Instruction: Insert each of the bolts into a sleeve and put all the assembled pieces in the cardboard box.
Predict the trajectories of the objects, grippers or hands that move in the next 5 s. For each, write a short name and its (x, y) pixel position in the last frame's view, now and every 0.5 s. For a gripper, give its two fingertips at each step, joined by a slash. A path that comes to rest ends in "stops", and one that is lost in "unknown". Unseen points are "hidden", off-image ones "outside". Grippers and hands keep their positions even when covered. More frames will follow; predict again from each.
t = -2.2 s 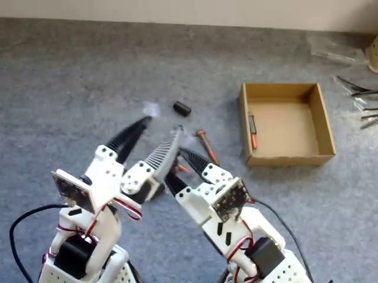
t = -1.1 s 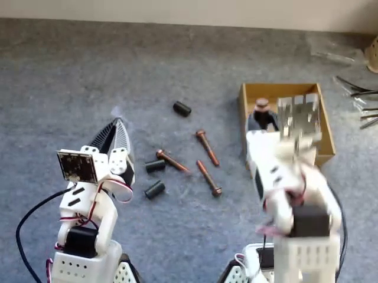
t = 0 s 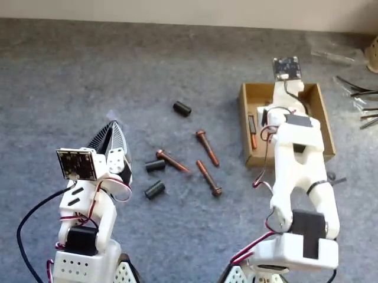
left gripper: (112, 121)/(116, 121) (113, 122)/(116, 122) (113, 123)/(117, 123) (113, 123)/(117, 123) (104, 122)/(108, 122) (81, 128)/(84, 128) (54, 137)/(57, 136) (43, 140)/(47, 139) (39, 142)/(42, 141) (36, 143)/(39, 141) (36, 143)/(39, 141)
right gripper: (267, 125)/(279, 123) (262, 127)/(277, 125) (258, 130)/(274, 127) (244, 98)/(272, 96) (224, 109)/(253, 106) (198, 143)/(218, 134) (171, 180)/(179, 163) (156, 198)/(157, 179) (152, 200)/(151, 182) stops

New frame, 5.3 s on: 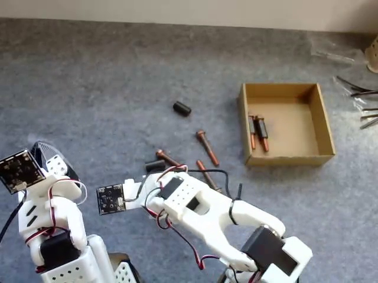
right gripper: (155, 199)/(151, 182) (155, 198)/(153, 182) (155, 197)/(155, 181) (154, 197)/(153, 182) (154, 198)/(152, 182) (155, 198)/(152, 183) (155, 197)/(155, 184) (171, 188)/(179, 178) (185, 186)/(195, 179) stops

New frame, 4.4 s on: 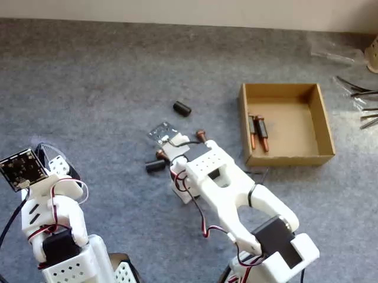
black sleeve: hidden hidden hidden hidden hidden hidden (227, 147) (230, 148) (235, 150) stops
left gripper: (40, 144)/(43, 143) (40, 144)/(43, 143) (40, 144)/(43, 143) (41, 145)/(44, 144) (41, 145)/(44, 144) (52, 141)/(56, 140) (79, 132)/(83, 131) (107, 132)/(111, 131) (130, 139)/(136, 139) (137, 144)/(144, 143) (140, 148)/(148, 147)
right gripper: (185, 186)/(195, 178) (185, 188)/(195, 180) (186, 189)/(196, 181) (185, 183)/(195, 175) (184, 153)/(195, 146) (199, 145)/(211, 138) (217, 148)/(230, 143) (225, 149)/(238, 145) (229, 150)/(243, 146) stops

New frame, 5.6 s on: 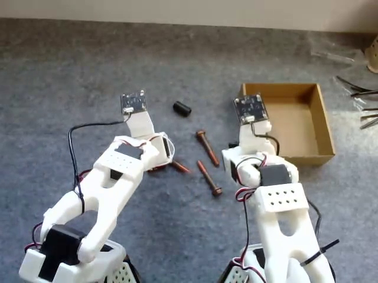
left gripper: (144, 153)/(153, 151) (144, 155)/(159, 152) (151, 159)/(167, 156) (155, 157)/(169, 160) (154, 159)/(167, 157) (154, 159)/(168, 154) (157, 156)/(170, 151) (159, 152)/(172, 149) (159, 149)/(172, 149) (158, 151)/(172, 148) (156, 154)/(172, 149)

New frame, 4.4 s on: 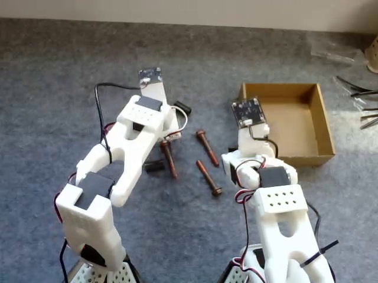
copper bolt: (169, 160) (169, 160) (169, 159) (169, 158) (163, 145) (157, 132) (151, 120) (144, 116) (136, 112) (141, 108) (148, 112)
black sleeve: (237, 150) (237, 150) (237, 150) (237, 150) (231, 149) (225, 148) (219, 147) (205, 145) (191, 143) (192, 139) (188, 148)
black sleeve: (155, 166) (155, 166) (155, 166) (155, 166) (151, 164) (147, 163) (143, 161) (143, 161) (143, 161) (143, 161) hidden
left gripper: (159, 150)/(172, 147) (156, 154)/(172, 149) (158, 153)/(173, 149) (162, 150)/(173, 148) (158, 137)/(168, 137) (153, 124)/(164, 125) (148, 111)/(159, 114) (139, 107)/(151, 110) (131, 104)/(142, 105) (135, 100)/(148, 101) (141, 104)/(155, 104)
right gripper: (231, 150)/(245, 147) (231, 150)/(245, 147) (231, 150)/(245, 147) (231, 150)/(245, 147) (224, 150)/(238, 146) (218, 150)/(232, 144) (211, 149)/(225, 143) (197, 147)/(211, 140) (182, 145)/(197, 137) (182, 141)/(197, 132) (178, 147)/(193, 139)

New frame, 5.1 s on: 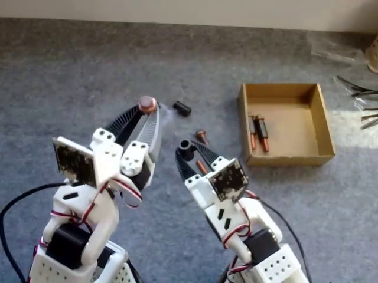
copper bolt: (149, 113) (162, 129) (165, 133) (171, 139) (171, 140) (175, 146) (175, 154) (187, 154) (218, 147) (269, 138) (276, 133)
black sleeve: (187, 150) (177, 157) (177, 158) (177, 160) (177, 160) (177, 159) (176, 157) (187, 155) (218, 148) (269, 139) (277, 133)
left gripper: (142, 105)/(157, 105) (155, 120)/(169, 121) (158, 124)/(173, 125) (165, 129)/(179, 132) (165, 130)/(179, 132) (169, 135)/(183, 138) (175, 135)/(194, 148) (155, 122)/(180, 131) (135, 115)/(158, 119) (135, 124)/(139, 124) (129, 129)/(132, 129)
right gripper: (177, 149)/(191, 141) (167, 157)/(180, 147) (168, 159)/(181, 149) (169, 161)/(184, 151) (169, 161)/(184, 151) (169, 160)/(189, 153) (168, 156)/(187, 155) (178, 152)/(195, 145) (209, 141)/(225, 136) (260, 133)/(279, 132) (266, 130)/(285, 129)

